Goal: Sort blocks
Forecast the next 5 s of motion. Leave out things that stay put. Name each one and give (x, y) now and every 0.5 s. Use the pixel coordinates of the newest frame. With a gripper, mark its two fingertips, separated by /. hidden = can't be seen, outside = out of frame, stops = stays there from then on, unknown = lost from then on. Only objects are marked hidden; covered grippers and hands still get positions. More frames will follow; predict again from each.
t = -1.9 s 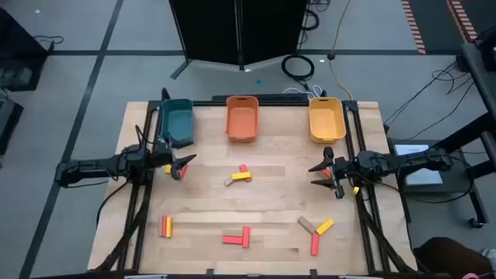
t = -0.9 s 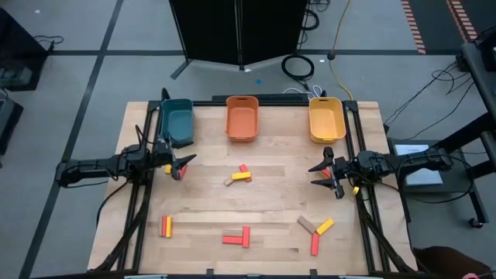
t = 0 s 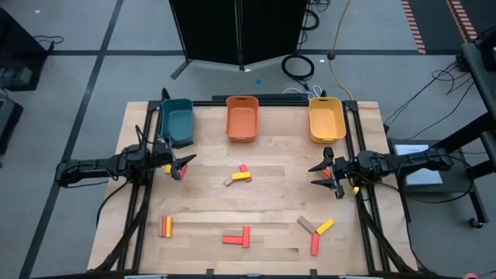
robot's left gripper: (194, 144)/(197, 156) (194, 144)/(197, 156) (194, 144)/(197, 156) (194, 144)/(197, 156) (194, 144)/(197, 156) (194, 145)/(197, 156) (197, 151)/(197, 160) (203, 153)/(204, 163) (237, 161)/(237, 173) (247, 169)/(247, 180) (244, 170)/(244, 181)
robot's right gripper: (311, 182)/(309, 172) (311, 182)/(309, 172) (311, 182)/(309, 172) (311, 182)/(309, 172) (310, 180)/(308, 169) (311, 179)/(309, 169) (315, 155)/(316, 145) (302, 156)/(304, 147) (287, 160)/(289, 150) stops

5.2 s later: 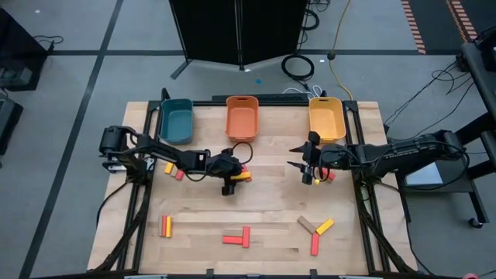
yellow block: (241, 176) (241, 176) (242, 175) (247, 168) (259, 150) (286, 127) (312, 121) (319, 116) (319, 115) (320, 116) (323, 120)
robot's left gripper: (243, 169)/(243, 180) (242, 169)/(243, 181) (243, 172)/(244, 183) (243, 173)/(243, 178) (259, 154)/(260, 159) (288, 123)/(289, 127) (316, 123)/(318, 127) (317, 113)/(320, 115) (318, 116)/(321, 118) (321, 116)/(324, 119) (320, 117)/(326, 125)
robot's right gripper: (287, 161)/(289, 151) (287, 161)/(289, 151) (287, 161)/(289, 151) (287, 161)/(289, 151) (288, 159)/(291, 148) (302, 153)/(304, 143) (306, 153)/(308, 143) stops

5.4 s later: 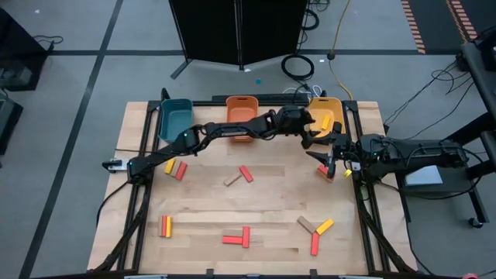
robot's left gripper: (315, 122)/(320, 133) (268, 140)/(269, 152) (233, 144)/(236, 158) (185, 165)/(192, 176) (179, 173)/(184, 184) (180, 173)/(181, 186) (172, 169)/(169, 182) (171, 162)/(164, 173) (174, 161)/(169, 173) (178, 164)/(174, 176) (180, 161)/(174, 173)
robot's right gripper: (306, 152)/(308, 141) (307, 155)/(307, 144) (305, 156)/(306, 145) (297, 167)/(296, 158) (288, 182)/(288, 172) (290, 191)/(289, 181) (291, 191)/(290, 182) (289, 186)/(289, 176) (288, 180)/(288, 170) (288, 180)/(289, 170) (287, 173)/(289, 163)

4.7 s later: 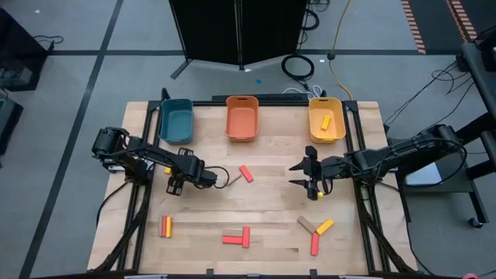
robot's left gripper: (178, 164)/(174, 176) (180, 161)/(175, 173) (180, 162)/(176, 174) (178, 156)/(173, 168) (173, 151)/(168, 163) (171, 150)/(167, 162) (166, 146)/(165, 159) (171, 144)/(171, 156) (180, 138)/(181, 151) (186, 135)/(193, 145) (178, 140)/(187, 149)
robot's right gripper: (289, 181)/(289, 170) (286, 171)/(288, 161) (283, 168)/(285, 158) (282, 162)/(285, 151) (283, 162)/(285, 151) (282, 156)/(286, 146) (280, 155)/(284, 145) (281, 145)/(286, 136) stops

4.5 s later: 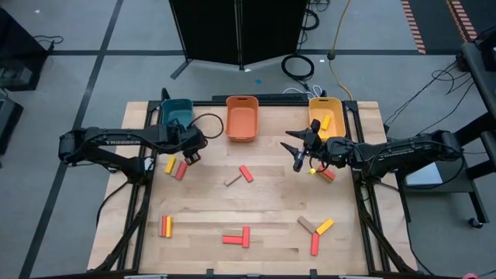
robot's left gripper: (186, 135)/(193, 145) (178, 140)/(187, 149) (170, 150)/(181, 156) (165, 152)/(176, 156) (164, 151)/(172, 160) (169, 155)/(174, 166) (181, 158)/(184, 169) (178, 159)/(180, 171) (180, 155)/(178, 167) stops
robot's right gripper: (281, 142)/(285, 132) (281, 142)/(285, 132) (281, 139)/(286, 129) (279, 137)/(285, 127) (279, 136)/(285, 126) (280, 135)/(285, 125) (281, 128)/(287, 118) (281, 128)/(287, 119) (281, 127)/(287, 118) (282, 122)/(289, 112) (278, 124)/(284, 115)

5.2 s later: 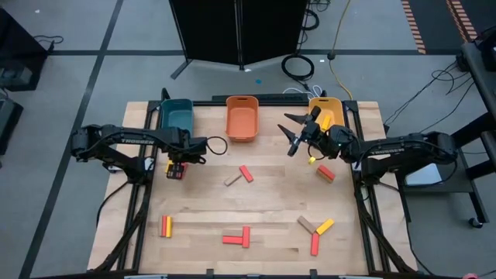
robot's left gripper: (180, 155)/(178, 167) (174, 150)/(171, 162) (176, 151)/(172, 163) (169, 154)/(163, 171) (171, 154)/(166, 172) (174, 156)/(168, 173) (172, 159)/(165, 176) stops
robot's right gripper: (278, 124)/(284, 114) (275, 134)/(280, 123) (275, 136)/(279, 125) (274, 137)/(278, 126) stops

